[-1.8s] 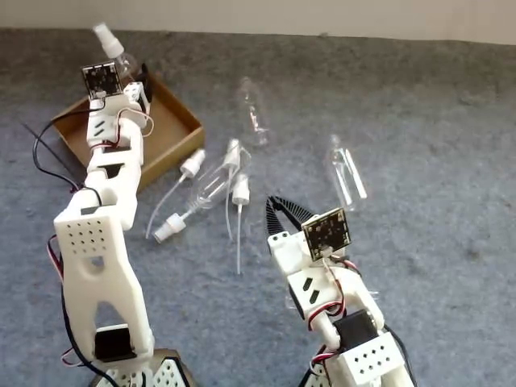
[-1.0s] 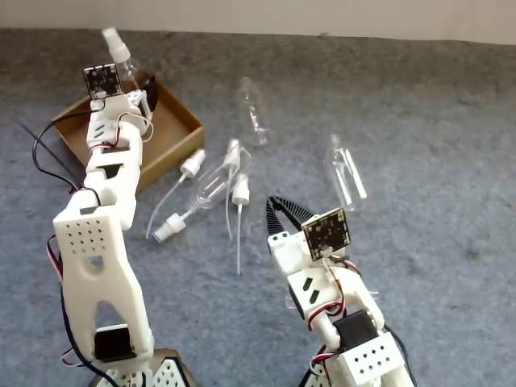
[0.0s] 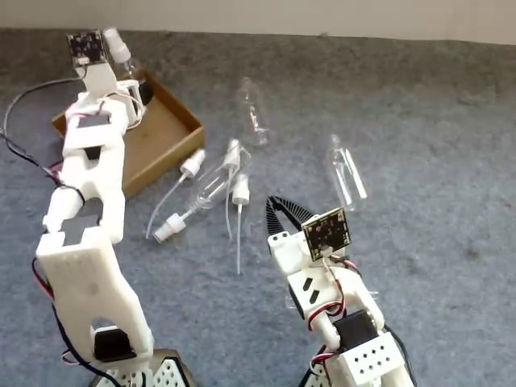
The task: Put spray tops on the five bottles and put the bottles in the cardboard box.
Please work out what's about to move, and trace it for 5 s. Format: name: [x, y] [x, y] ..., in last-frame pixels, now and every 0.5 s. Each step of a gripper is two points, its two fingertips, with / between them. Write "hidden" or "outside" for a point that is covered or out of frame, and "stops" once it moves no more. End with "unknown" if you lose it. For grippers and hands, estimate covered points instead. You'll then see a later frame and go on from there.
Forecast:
clear plastic bottle: [219, 181] [219, 181] [219, 181] [219, 181] [219, 181] [223, 179] [255, 167] [275, 156] [279, 168] stops
white spray top with tube: [240, 218] [240, 218] [240, 218] [240, 218] [241, 218] [242, 219] [263, 223] [257, 219] stops
white spray top with tube: [231, 184] [231, 184] [231, 184] [231, 184] [231, 184] [234, 182] [242, 179] [227, 173] [235, 178] stops
left gripper: [103, 78]/[148, 84] [95, 101]/[146, 102] [137, 145]/[185, 164] [179, 171]/[214, 201] [202, 168]/[235, 198] [211, 167]/[237, 191] [246, 161]/[265, 190] [258, 143]/[272, 170] [240, 182]/[248, 201] [234, 192]/[240, 216] [253, 217]/[256, 242]
right gripper: [268, 198]/[273, 196] [268, 198]/[273, 196] [268, 198]/[273, 196] [268, 198]/[273, 196] [268, 198]/[273, 196] [268, 198]/[273, 196] [268, 198]/[273, 196] [268, 198]/[273, 196] [268, 198]/[273, 196] [332, 191]/[337, 190] [461, 217]/[467, 219]

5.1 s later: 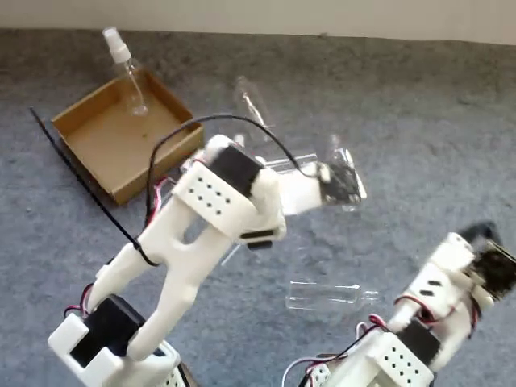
clear plastic bottle: [331, 296] [331, 296] [331, 296] hidden hidden hidden [332, 289] [333, 290] [318, 265] [272, 249] [211, 249]
left gripper: [257, 222]/[260, 248] [291, 268]/[289, 296] [300, 273]/[299, 307] [305, 277]/[301, 319] [305, 277]/[302, 307] [305, 276]/[303, 306] [309, 272]/[308, 307] [314, 272]/[313, 307] [296, 251]/[295, 286] [244, 242]/[249, 279] [180, 251]/[193, 289]

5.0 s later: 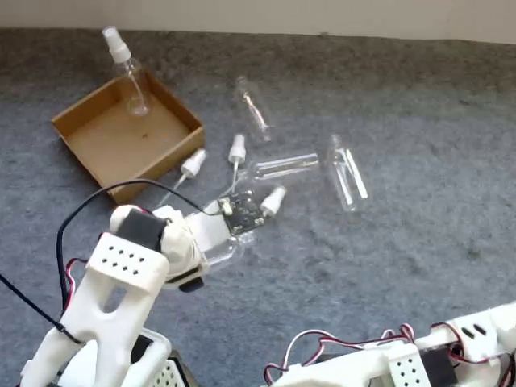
clear plastic bottle: [211, 249] [206, 247] [206, 252] [206, 255] [206, 257] [206, 257] [207, 254] [214, 242] [210, 224] stops
left gripper: [180, 251]/[193, 289] [182, 244]/[197, 277] [184, 248]/[199, 286] [189, 246]/[205, 283] [195, 244]/[211, 281] [198, 243]/[214, 275] [198, 239]/[220, 277] [202, 231]/[220, 265] [197, 212]/[225, 242] [199, 207]/[235, 233] [199, 206]/[235, 229]
right gripper: outside [463, 212]/[468, 214] [373, 183]/[378, 183] [370, 190]/[375, 190] [366, 198]/[371, 198] [366, 197]/[371, 197] [364, 200]/[369, 200] [364, 200]/[369, 200] [364, 203]/[369, 203] [359, 216]/[364, 216] [354, 217]/[359, 216]

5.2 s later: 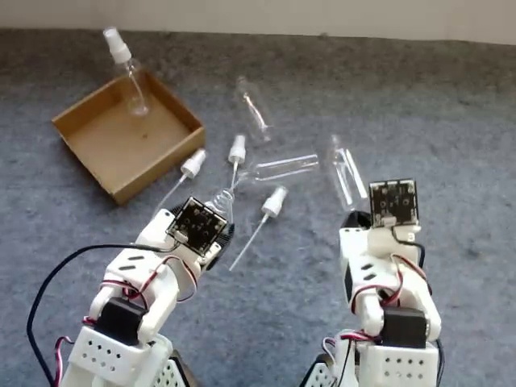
clear plastic bottle: [207, 223] [178, 211] [158, 204] [148, 202] [148, 202] [184, 218] [219, 234] [237, 246] [250, 258] [261, 266] [263, 263]
white spray top with tube: [260, 223] [260, 223] [260, 223] [261, 223] [263, 227] [283, 194] [304, 160] [315, 161] [323, 171] [330, 181] [328, 189]
left gripper: [196, 202]/[233, 224] [166, 193]/[208, 203] [142, 190]/[188, 195] [129, 191]/[176, 193] [129, 191]/[176, 193] [166, 204]/[214, 214] [204, 217]/[251, 234] [224, 228]/[270, 250] [240, 239]/[283, 265] [253, 247]/[295, 277] [255, 243]/[298, 273]
right gripper: [352, 212]/[357, 211] [331, 202]/[341, 200] [289, 188]/[312, 183] [263, 198]/[294, 189] [261, 206]/[287, 203] [279, 165]/[304, 161] [296, 123]/[321, 120] [307, 124]/[333, 122] [316, 136]/[345, 135] [324, 147]/[355, 147] [328, 155]/[360, 158]

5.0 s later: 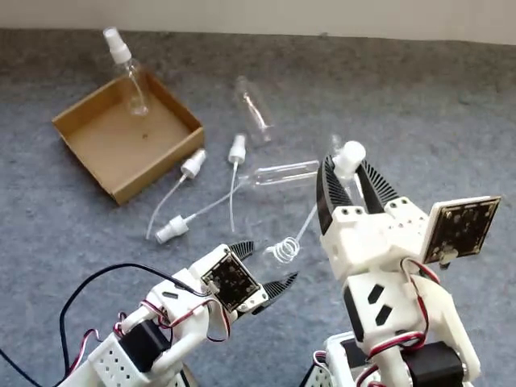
clear plastic bottle: [263, 263] [269, 254] [269, 245] [265, 238] [261, 234] [254, 224] [226, 206] [208, 194] [207, 186] [204, 181] [199, 180]
white spray top with tube: [328, 189] [317, 202] [296, 211] [292, 219] [282, 220] [267, 210] [235, 189] [216, 175] [213, 171] [208, 167] [202, 164]
left gripper: [255, 243]/[298, 273] [260, 233]/[303, 264] [263, 222]/[303, 260] [260, 213]/[302, 251] [255, 208]/[303, 236] [244, 200]/[296, 223] [210, 183]/[265, 196] [188, 170]/[247, 178] [183, 165]/[245, 170] [178, 163]/[241, 167] [172, 162]/[236, 166]
right gripper: [328, 155]/[360, 158] [315, 169]/[344, 169] [290, 182]/[321, 180] [285, 200]/[324, 199] [271, 216]/[310, 205] [274, 223]/[304, 206] [286, 222]/[300, 213] [285, 209]/[292, 206] [279, 199]/[285, 197] [276, 198]/[280, 196] [271, 198]/[276, 196]

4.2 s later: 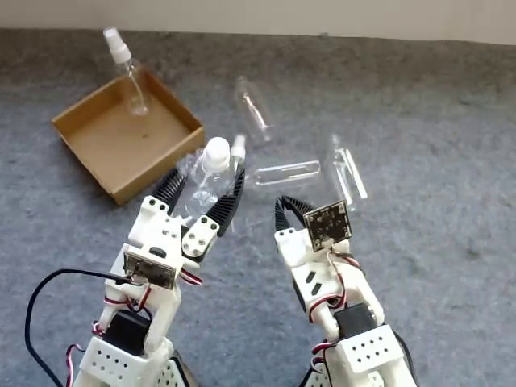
clear plastic bottle: [207, 182] [202, 181] [197, 179] [192, 177] [227, 163] [263, 148] [273, 154] [268, 163] [209, 143] [124, 105] [86, 95]
white spray top with tube: [211, 169] [206, 166] [200, 163] [194, 160] [233, 140] [271, 121] [278, 130] [267, 142] [199, 123] [106, 88] [69, 78]
left gripper: [181, 164]/[244, 168] [176, 162]/[239, 166] [170, 161]/[234, 165] [164, 160]/[229, 164] [208, 141]/[266, 149] [252, 122]/[302, 135] [262, 131]/[314, 147] [252, 141]/[309, 155] [185, 120]/[246, 123] [97, 86]/[150, 76] [62, 78]/[101, 68]
right gripper: [278, 198]/[283, 196] [274, 198]/[279, 196] [270, 198]/[274, 196] [265, 198]/[270, 197] [258, 198]/[263, 196] [251, 198]/[256, 195] [249, 198]/[254, 195] [248, 197]/[253, 195] [248, 197]/[253, 194] [248, 198]/[253, 196] [248, 202]/[253, 199]

